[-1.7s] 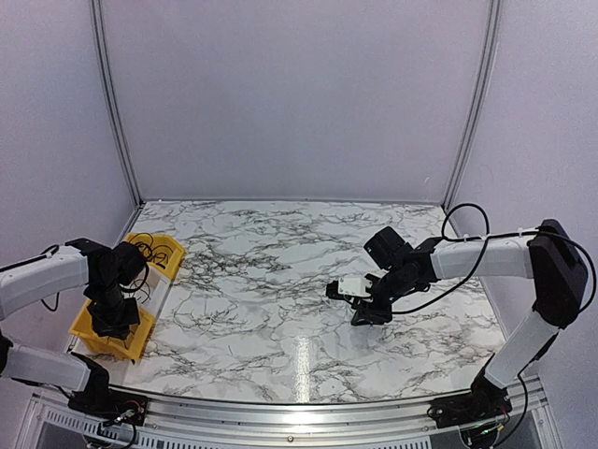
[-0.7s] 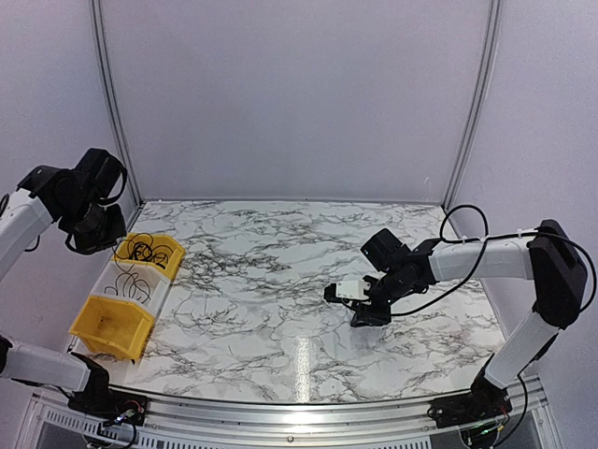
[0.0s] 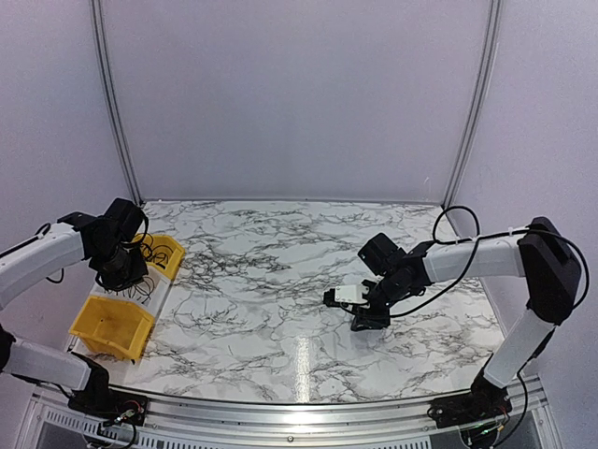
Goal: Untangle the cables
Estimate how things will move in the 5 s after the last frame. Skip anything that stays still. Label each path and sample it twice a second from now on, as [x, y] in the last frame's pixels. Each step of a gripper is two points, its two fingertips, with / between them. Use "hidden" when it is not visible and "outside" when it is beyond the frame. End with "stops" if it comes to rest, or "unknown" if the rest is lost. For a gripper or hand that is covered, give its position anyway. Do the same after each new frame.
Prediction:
thin white cable: [192, 308] [192, 308] [192, 308] [194, 310] [196, 312] [198, 312] [200, 314] [165, 296] [122, 282] [109, 304] [109, 316]
robot's left gripper: [131, 283]/[138, 280] [149, 271]/[160, 268] [181, 290]/[194, 289] [193, 292]/[206, 292] [202, 284]/[202, 284] [200, 295]/[214, 294] [212, 306]/[212, 306] [166, 282]/[166, 282] [104, 248]/[105, 248] [96, 284]/[97, 283] [105, 306]/[118, 304]

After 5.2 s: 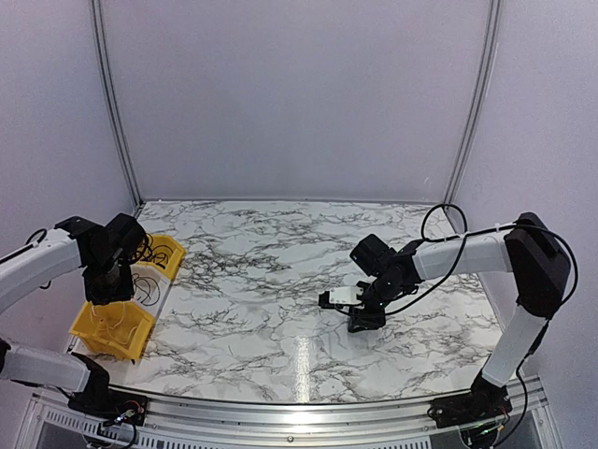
thin white cable: [353, 311] [353, 307] [353, 302] [351, 300] [342, 287] [334, 266] [330, 257] [329, 237] [359, 243] [343, 270] [336, 272]
thin white cable: [342, 310] [342, 307] [342, 302] [341, 300] [334, 287] [327, 266] [322, 258] [310, 255] [316, 292] stops
robot's left gripper: [106, 298]/[121, 296] [169, 215]/[183, 215] [203, 224]/[235, 228] [221, 220]/[247, 227] [256, 246]/[280, 260] [304, 252]/[330, 261] [303, 243]/[322, 244] [277, 248]/[291, 246] [239, 250]/[255, 247] [248, 221]/[270, 224] [319, 237]/[333, 247]
robot's right gripper: [351, 331]/[351, 316] [359, 298]/[362, 283] [371, 282]/[377, 267] [369, 300]/[372, 285] [361, 267]/[361, 266] [354, 245]/[354, 245] [351, 255]/[351, 254] [351, 213]/[351, 213] [366, 197]/[366, 196] [359, 244]/[359, 244] [352, 249]/[352, 249]

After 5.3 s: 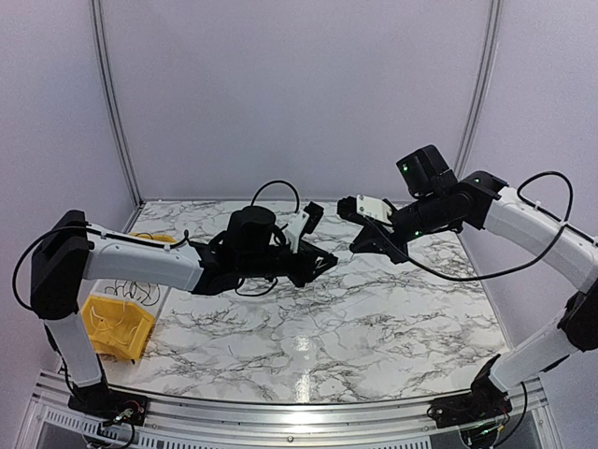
thin white cable: [331, 273] [262, 277] [168, 292] [112, 312] [112, 321] stops
thin white cable: [316, 292] [316, 292] [316, 292] [316, 292] [316, 292] [316, 292] [316, 292] [316, 292] [318, 292] [323, 288] [327, 277]
robot's left gripper: [332, 259]/[336, 261] [290, 255]/[290, 255] [159, 250]/[159, 250] [95, 267]/[95, 267] [84, 298]/[95, 295] [98, 260]/[113, 253] [228, 254]/[247, 256] [275, 275]/[292, 273] [314, 288]/[321, 286] [321, 275]/[321, 275] [329, 257]/[329, 257]
robot's right gripper: [351, 249]/[351, 249] [363, 264]/[365, 247] [361, 283]/[364, 267] [353, 295]/[355, 278] [352, 298]/[354, 280] [351, 300]/[354, 283] [344, 291]/[348, 278] [333, 290]/[336, 277] [342, 274]/[346, 262] [344, 271]/[348, 259] [343, 243]/[343, 224]

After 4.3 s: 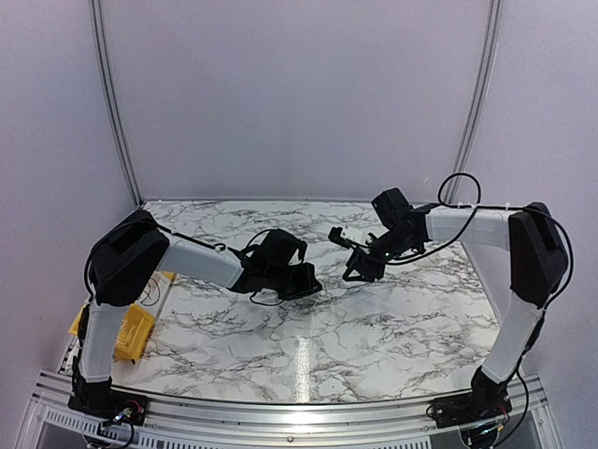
thin white cable: [321, 293] [325, 282] [329, 271] [326, 265] [324, 255] [296, 234] [247, 169] [247, 211] [263, 216] [276, 220] [259, 215]
robot's left gripper: [320, 289]/[320, 289] [326, 252]/[326, 252] [331, 259]/[331, 259] [329, 252]/[329, 252] [318, 247]/[318, 247] [261, 223]/[261, 223] [227, 189]/[227, 189] [255, 213]/[255, 213] [270, 216]/[270, 216] [281, 220]/[281, 220] [254, 199]/[254, 199]
robot's right gripper: [344, 278]/[348, 266] [346, 233]/[349, 216] [340, 265]/[339, 247] [329, 269]/[329, 259] [334, 246]/[334, 246] [329, 247]/[329, 247] [351, 261]/[353, 259] [335, 222]/[337, 209] [308, 239]/[310, 223] [299, 245]/[301, 230] [322, 232]/[322, 232]

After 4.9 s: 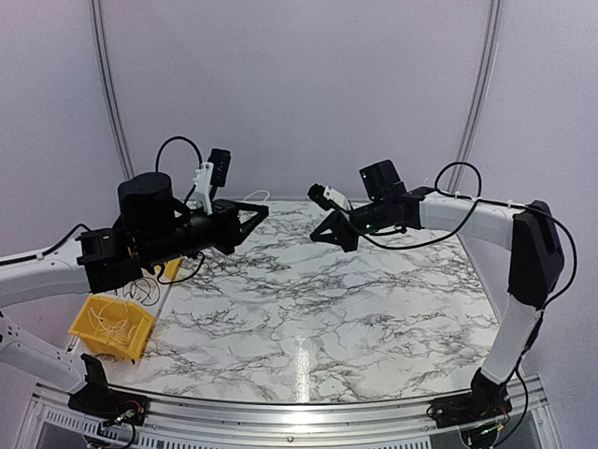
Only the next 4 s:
thin white cable: [265, 212] [209, 239] [152, 266] [116, 286] [107, 290] [104, 299] [112, 320] [116, 326] [111, 326]
robot's left gripper: [266, 210]/[266, 210] [187, 167]/[187, 167] [145, 199]/[145, 199] [109, 244]/[109, 244] [79, 231]/[79, 231] [67, 251]/[67, 251] [96, 292]/[96, 292] [106, 303]/[106, 303] [117, 253]/[140, 252]
robot's right gripper: [313, 237]/[313, 237] [333, 240]/[333, 240] [331, 248]/[333, 243] [332, 259]/[334, 253] [332, 263]/[334, 257] [331, 266]/[334, 260] [331, 271]/[334, 265] [331, 272]/[334, 266] [334, 259]/[337, 253]

